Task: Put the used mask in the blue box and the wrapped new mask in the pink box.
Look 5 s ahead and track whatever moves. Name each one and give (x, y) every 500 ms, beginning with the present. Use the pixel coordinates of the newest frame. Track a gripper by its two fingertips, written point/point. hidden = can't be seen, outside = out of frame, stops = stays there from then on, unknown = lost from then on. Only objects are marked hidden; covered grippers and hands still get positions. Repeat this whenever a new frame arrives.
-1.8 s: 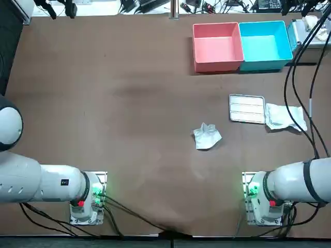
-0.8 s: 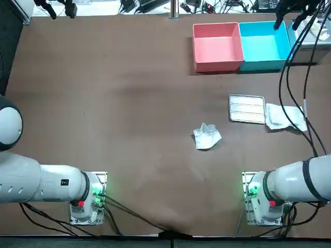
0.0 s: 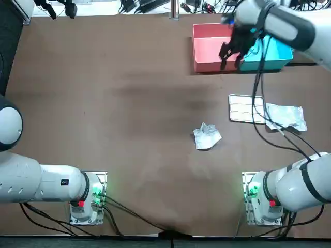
crumpled used mask: (207, 136) (207, 136) (207, 136) (207, 136) (208, 134) (208, 125) (218, 95) (236, 59) (250, 38) (256, 34) (261, 40)
right gripper: (222, 69)/(237, 67) (208, 104)/(220, 98) (205, 124)/(217, 115) (207, 133)/(217, 123) (210, 131)/(218, 123) (213, 121)/(217, 118) (224, 92)/(227, 90) (245, 59)/(247, 58) (259, 40)/(262, 40) (263, 37)/(267, 38) (266, 40)/(272, 42)

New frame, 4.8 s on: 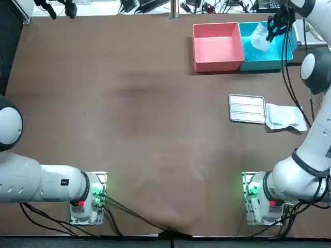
crumpled used mask: (261, 38) (261, 45) (261, 48) (261, 48) (261, 48) hidden hidden hidden hidden (261, 48) (261, 48)
right gripper: (267, 40)/(270, 42) (264, 38)/(274, 42) (265, 30)/(278, 35) (265, 33)/(282, 33) (262, 53)/(280, 48) (261, 80)/(277, 71) (264, 97)/(280, 88) (269, 106)/(283, 96) (266, 113)/(280, 103) (264, 120)/(276, 110) (265, 122)/(278, 113)

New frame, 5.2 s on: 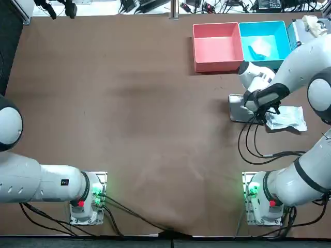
wrapped new mask: (285, 117) (289, 118) (293, 118) (295, 118) (290, 114) (283, 107) (281, 87) (282, 59) (261, 31) (243, 21) (237, 24)
ribbed metal tray: (247, 109) (250, 111) (254, 112) stops
right gripper: (265, 123)/(278, 114) (269, 123)/(279, 116) (273, 122)/(277, 120) (276, 120)/(279, 118) (279, 107)/(283, 106) (283, 93)/(287, 91) (293, 74)/(298, 72) (288, 44)/(293, 43) (269, 14)/(273, 14) (250, 7)/(253, 7) (242, 11)/(245, 12)

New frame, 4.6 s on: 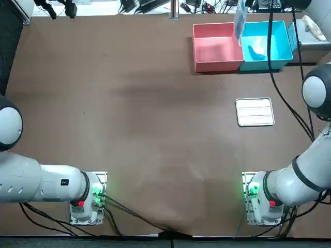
wrapped new mask: (240, 20) (236, 25) (229, 37) (225, 42) (221, 47) (218, 50) stops
right gripper: (247, 6)/(250, 6) (241, 12)/(244, 13) (231, 28)/(234, 29) (224, 37)/(230, 39) (218, 34)/(230, 37) (222, 22)/(236, 26) (239, 14)/(255, 16) (260, 13)/(278, 12) (273, 13)/(292, 11) (280, 15)/(299, 13) (284, 20)/(304, 18)

